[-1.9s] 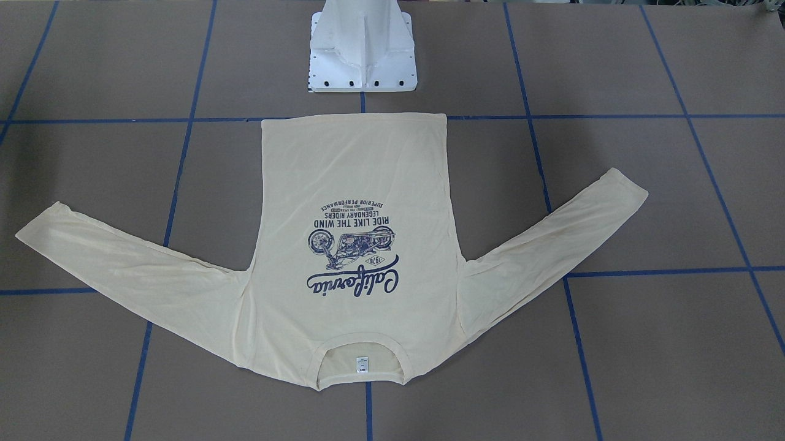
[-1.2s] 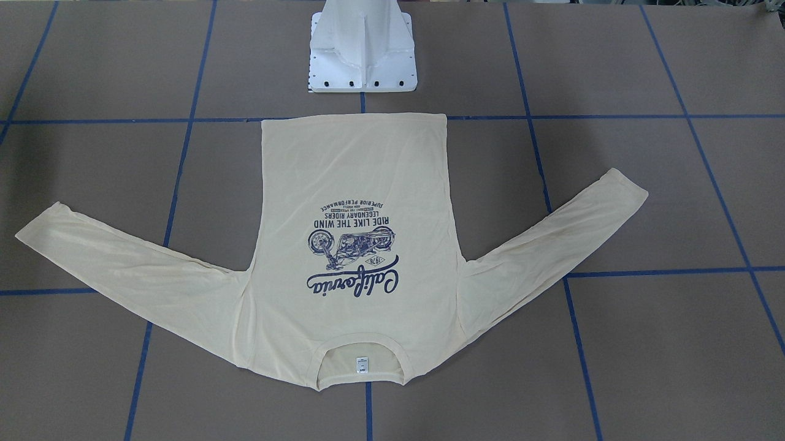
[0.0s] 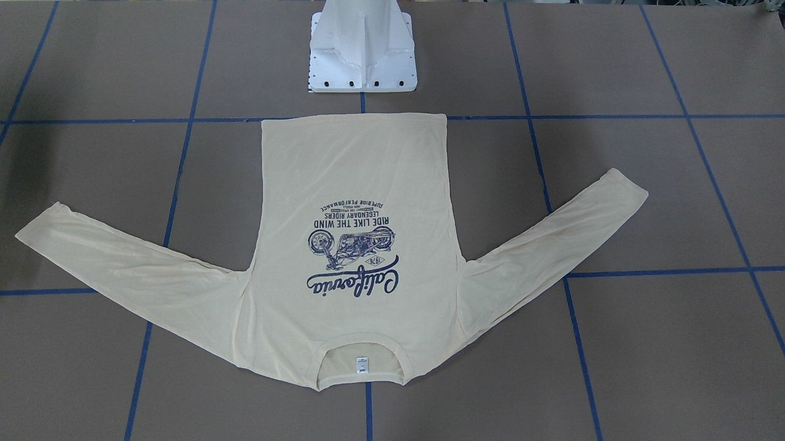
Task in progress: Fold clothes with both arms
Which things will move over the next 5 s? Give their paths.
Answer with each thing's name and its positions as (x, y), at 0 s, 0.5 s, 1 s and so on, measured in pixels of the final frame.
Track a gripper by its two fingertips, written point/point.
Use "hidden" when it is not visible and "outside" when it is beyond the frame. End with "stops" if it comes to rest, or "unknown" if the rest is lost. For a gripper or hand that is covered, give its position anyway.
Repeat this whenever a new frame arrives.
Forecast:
cream long-sleeve printed shirt: (347, 255) (347, 255) (347, 255) (347, 255) (348, 255) (348, 255) (354, 255) (362, 256) (370, 257) (376, 256) (380, 255)
robot's right gripper: outside (32, 227)/outside (37, 234)/(2, 231) (36, 236)/(5, 233) (33, 237)/(13, 235) (31, 238)/(30, 238) (70, 252)/(69, 252) (170, 281)/(169, 281) (277, 294)/(276, 294) (385, 274)/(384, 274) (431, 246)/(430, 246)

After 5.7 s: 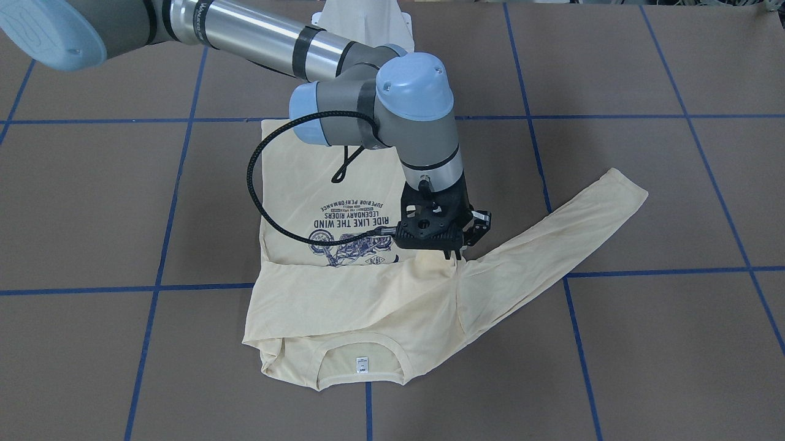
robot's left gripper: outside outside (784, 170)/(737, 153) (705, 193)/(664, 180) (680, 193)/(644, 185) (665, 192)/(632, 186) (662, 194)/(632, 189) (661, 194)/(634, 190) (661, 195)/(634, 191) (657, 195)/(631, 191) (654, 195)/(630, 192)
robot's right gripper: (459, 257)/(452, 257) (482, 260)/(451, 259) (434, 251)/(387, 249) (283, 257)/(240, 253) (191, 242)/(148, 239) (185, 239)/(141, 237) (185, 241)/(141, 238) (188, 240)/(144, 238) stops

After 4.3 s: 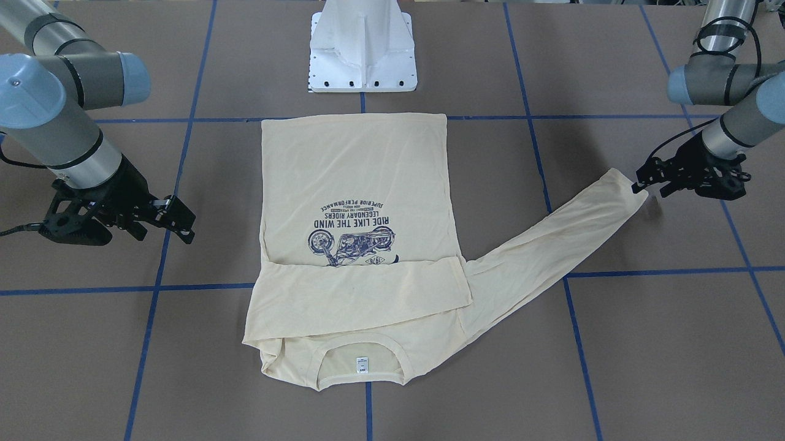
cream long-sleeve printed shirt: (386, 254) (386, 254) (386, 254) (384, 254) (381, 255) (376, 255) (367, 255) stops
robot's left gripper: (659, 195)/(633, 191) (656, 195)/(631, 191) (651, 195)/(630, 192) (637, 194)/(637, 194) (594, 188)/(594, 188) (484, 205)/(484, 205) (358, 218)/(357, 218) (288, 224)/(287, 224) (295, 224)/(265, 221) (378, 183)/(331, 175) (404, 183)/(360, 175)
robot's right gripper: (190, 240)/(147, 237) (191, 240)/(147, 237) (192, 239)/(148, 237) (191, 239)/(147, 236) (175, 241)/(131, 238) (138, 247)/(92, 245) (112, 253)/(65, 250) (108, 255)/(61, 252) (117, 252)/(68, 249) (203, 208)/(164, 199) (271, 156)/(240, 143)

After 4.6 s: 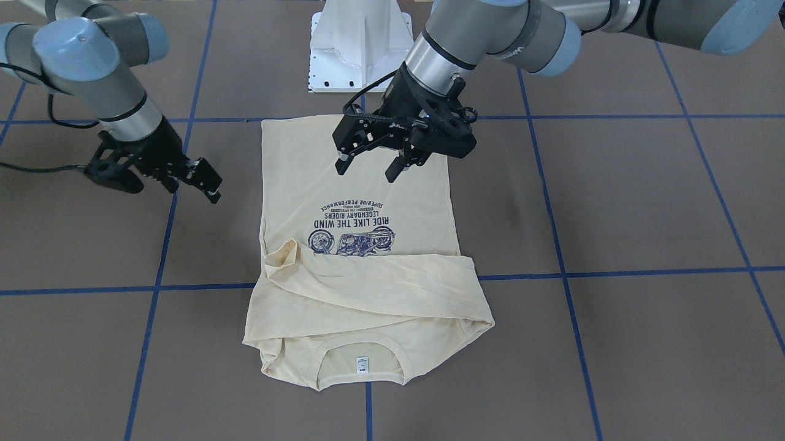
robot's left gripper: (385, 181)/(339, 173) (405, 183)/(360, 175) (405, 183)/(361, 175) (405, 182)/(360, 174) (405, 182)/(360, 174) (404, 182)/(359, 174) (406, 183)/(362, 175) (431, 178)/(391, 176) (439, 132)/(409, 135) (443, 109)/(418, 114) (445, 112)/(421, 118)
robot's right gripper: (216, 200)/(178, 190) (275, 151)/(245, 138) (282, 136)/(257, 122) (283, 131)/(258, 118) (281, 132)/(258, 120) (277, 130)/(264, 123) (275, 126)/(269, 122) (272, 111)/(271, 111) stops

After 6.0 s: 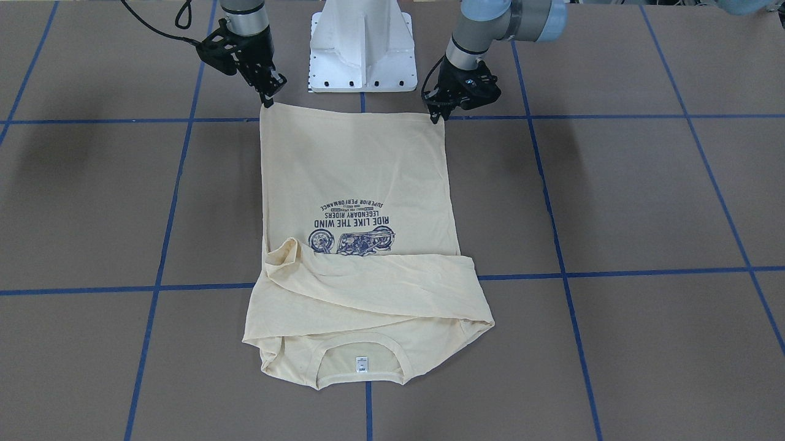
cream long-sleeve printed shirt: (363, 252) (363, 249) (362, 246) (363, 262) (365, 285) (365, 294) stops
robot's left gripper: (442, 119)/(431, 123) (435, 114)/(435, 114) (439, 88)/(439, 88) (453, 136)/(452, 136) (471, 213)/(470, 213) (478, 264)/(477, 264) (479, 297)/(478, 297) (484, 313)/(483, 313) (485, 320)/(485, 321) (491, 325)/(490, 326) (509, 334)/(502, 338)
robot's right gripper: (269, 107)/(269, 106) (270, 107)/(269, 107) (260, 110)/(260, 109) (253, 151)/(252, 151) (245, 229)/(244, 229) (244, 284)/(244, 284) (254, 314)/(254, 314) (257, 325)/(256, 325) (265, 333)/(255, 325) (271, 341)/(253, 328) (280, 336)/(251, 315)

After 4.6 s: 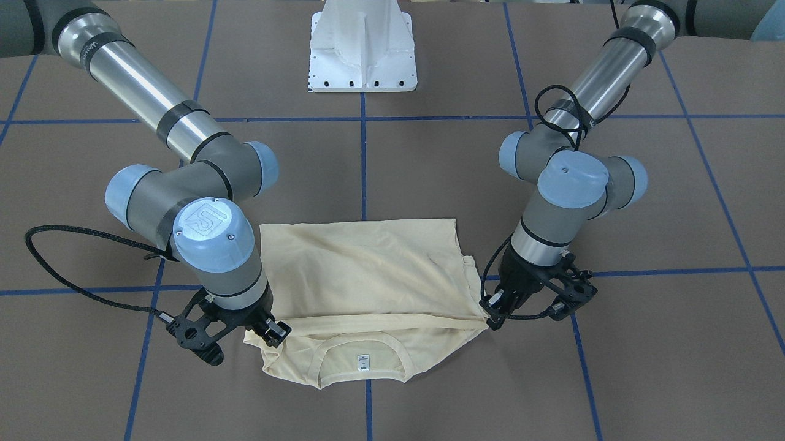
cream long-sleeve printed shirt: (367, 299) (367, 299) (367, 299) (367, 299) (367, 299) (366, 298) (366, 297) (352, 253) (337, 205) (332, 190) (332, 190)
robot's left gripper: (493, 327)/(491, 328) (511, 335)/(504, 340) (516, 330)/(506, 335) (518, 312)/(507, 317) (521, 309)/(510, 314) (521, 309)/(511, 314) (520, 309)/(510, 314) (513, 304)/(502, 308) (498, 272)/(486, 276) (466, 218)/(452, 223) (447, 197)/(432, 203)
robot's right gripper: (272, 341)/(253, 327) (279, 330)/(250, 310) (282, 268)/(252, 248) (286, 250)/(265, 229) (275, 248)/(255, 227) (274, 243)/(258, 227) (267, 225)/(267, 224) (293, 128)/(292, 127) (320, 70)/(313, 67) (318, 86)/(291, 71) (300, 118)/(272, 99)

